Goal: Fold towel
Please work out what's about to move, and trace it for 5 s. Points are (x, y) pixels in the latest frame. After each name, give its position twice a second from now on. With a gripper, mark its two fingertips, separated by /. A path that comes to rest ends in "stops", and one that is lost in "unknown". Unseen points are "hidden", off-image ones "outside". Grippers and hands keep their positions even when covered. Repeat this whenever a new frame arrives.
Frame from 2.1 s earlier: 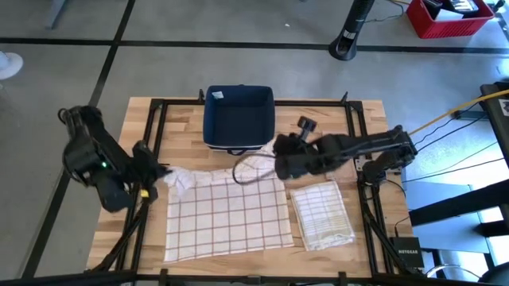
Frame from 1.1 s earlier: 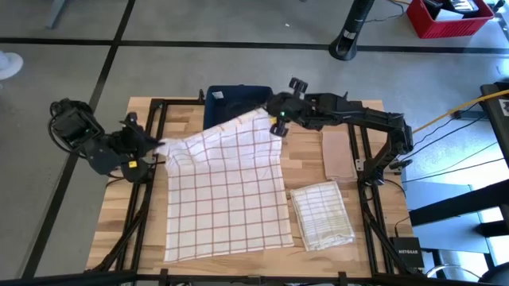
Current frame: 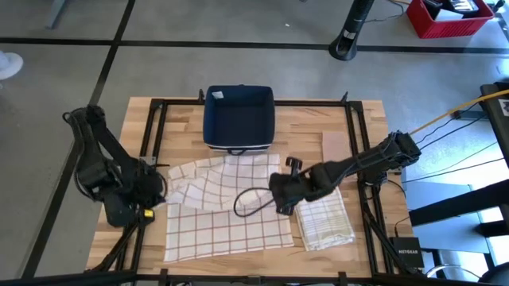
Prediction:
robot's left gripper: (166, 200)/(166, 200) (172, 232)/(172, 232) (171, 246)/(171, 246) (173, 255)/(173, 255) (167, 258)/(167, 258) (164, 258)/(165, 263) (169, 253)/(171, 261) (170, 228)/(175, 232) (168, 231)/(173, 235) stops
robot's right gripper: (277, 184)/(277, 184) (284, 204)/(284, 204) (284, 226)/(284, 225) (288, 229)/(288, 229) (286, 237)/(286, 237) (287, 248)/(288, 242) (279, 252)/(279, 241) (269, 243)/(269, 233) stops

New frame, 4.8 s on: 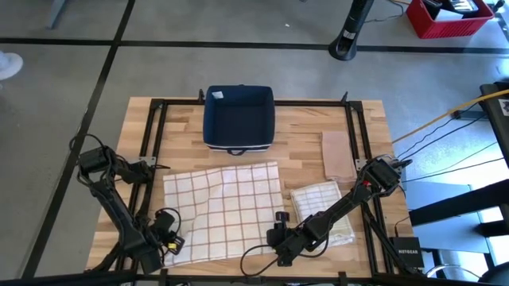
robot's left gripper: (167, 232)/(173, 236) (167, 233)/(170, 236) (164, 237)/(164, 237) (161, 239)/(162, 240) (168, 239)/(169, 240) (169, 234)/(173, 241) (160, 232)/(165, 237) (162, 234)/(167, 238) (166, 239)/(170, 244) (164, 242)/(168, 247) (167, 243)/(167, 244)

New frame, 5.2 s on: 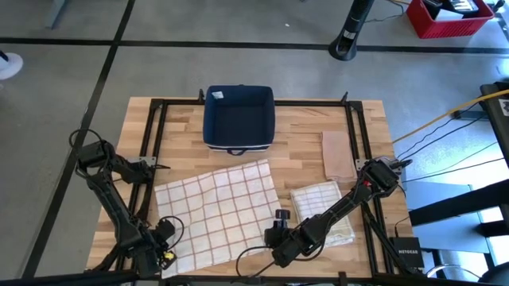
robot's left gripper: (161, 248)/(162, 248) (162, 243)/(164, 245) (170, 243)/(174, 249) (165, 224)/(169, 228) (156, 220)/(161, 224) (164, 224)/(168, 230) (172, 212)/(176, 218) (176, 210)/(180, 215) (175, 204)/(179, 208) stops
robot's right gripper: (269, 240)/(269, 230) (272, 237)/(272, 227) (268, 234)/(268, 224) (262, 224)/(263, 214) (273, 226)/(274, 217) (247, 237)/(247, 227) (212, 248)/(212, 237) (191, 240)/(192, 230) (199, 248)/(198, 238) (187, 248)/(187, 238) (196, 250)/(194, 240)

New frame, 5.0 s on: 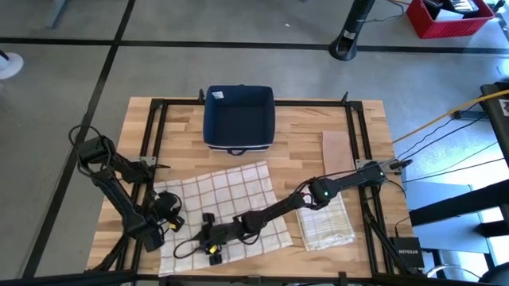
white towel with red checks: (219, 217) (219, 216) (224, 214) (229, 213) (229, 213) (230, 214) (228, 216) stops
robot's left gripper: (175, 203)/(179, 208) (174, 205)/(178, 209) (177, 220)/(180, 226) (176, 222)/(179, 227) (180, 227)/(183, 233) (173, 231)/(175, 237) (168, 235)/(170, 241) (181, 225)/(184, 233) (176, 226)/(179, 238) stops
robot's right gripper: (196, 250)/(194, 240) (193, 247)/(192, 236) (246, 216)/(244, 207) (261, 208)/(261, 199) (266, 216)/(267, 206) (275, 219)/(276, 209) (269, 224)/(270, 214) (270, 216)/(270, 206) (278, 213)/(277, 204) (281, 215)/(279, 205) (279, 227)/(277, 217)

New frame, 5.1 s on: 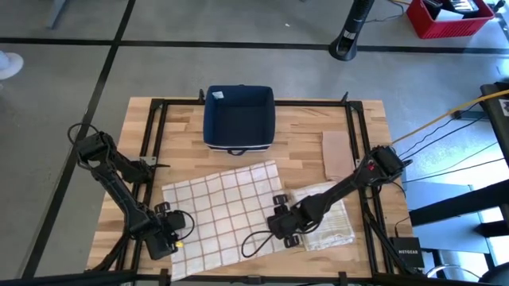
robot's left gripper: (175, 226)/(177, 237) (175, 227)/(177, 238) (174, 228)/(176, 238) (172, 217)/(172, 228) (173, 216)/(175, 228) (176, 215)/(176, 225) (175, 215)/(176, 226) (174, 217)/(175, 226) (174, 222)/(174, 223) (176, 220)/(176, 221) (172, 216)/(172, 216)
robot's right gripper: (277, 227)/(274, 218) (283, 213)/(279, 200) (282, 207)/(279, 197) (286, 215)/(286, 205) (283, 214)/(283, 203) (285, 213)/(285, 203) (284, 216)/(283, 205) (286, 215)/(285, 204) (286, 208)/(286, 206) (286, 207)/(286, 204) (286, 199)/(286, 198)

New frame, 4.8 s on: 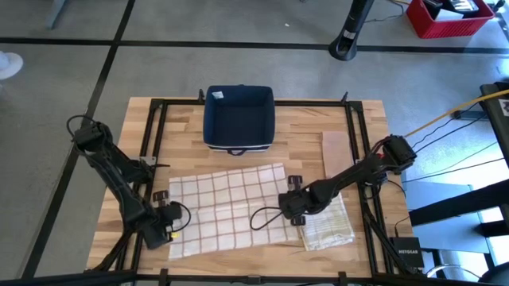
white towel with red checks: (231, 211) (229, 206) (231, 193) (230, 213) (227, 209) (228, 204) (229, 201) (224, 204) (217, 209) stops
robot's left gripper: (174, 219)/(174, 219) (173, 208)/(173, 208) (174, 195)/(174, 195) (168, 242)/(168, 242) (166, 203)/(166, 203) (168, 194)/(168, 195) (168, 198)/(172, 207) (180, 213)/(183, 222) (185, 221)/(187, 230) (227, 202)/(228, 212) (243, 207)/(243, 216)
robot's right gripper: (286, 202)/(286, 202) (285, 192)/(285, 192) (285, 176)/(285, 175) (290, 226)/(290, 226) (289, 196)/(289, 196) (286, 186)/(286, 185) (289, 191)/(293, 180) (282, 210)/(289, 201) (276, 213)/(284, 205) (271, 211)/(279, 205) (267, 211)/(275, 205)

